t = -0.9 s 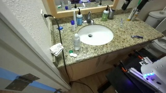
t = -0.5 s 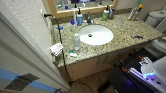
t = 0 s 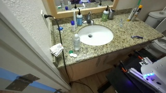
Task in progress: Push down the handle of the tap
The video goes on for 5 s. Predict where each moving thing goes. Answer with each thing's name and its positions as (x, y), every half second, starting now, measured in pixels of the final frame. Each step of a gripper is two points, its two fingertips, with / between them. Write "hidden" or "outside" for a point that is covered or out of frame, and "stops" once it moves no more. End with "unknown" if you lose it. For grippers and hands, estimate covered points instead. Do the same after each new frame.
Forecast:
gripper: outside (133, 7)/(121, 8) (131, 8)/(119, 10) (120, 5)/(110, 5) (113, 7)/(103, 7) (103, 10)/(94, 10) (99, 12)/(91, 11) (95, 11)/(88, 10) (95, 13)/(88, 13) (93, 14)/(89, 14) (91, 14)/(89, 14)

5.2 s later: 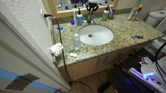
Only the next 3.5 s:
gripper: (92, 15)/(89, 14) (93, 17)/(90, 17) (93, 19)/(91, 19) (97, 18)/(92, 18) (108, 14)/(100, 14) (106, 14)/(98, 13) (101, 17)/(93, 16) (101, 17)/(93, 15)

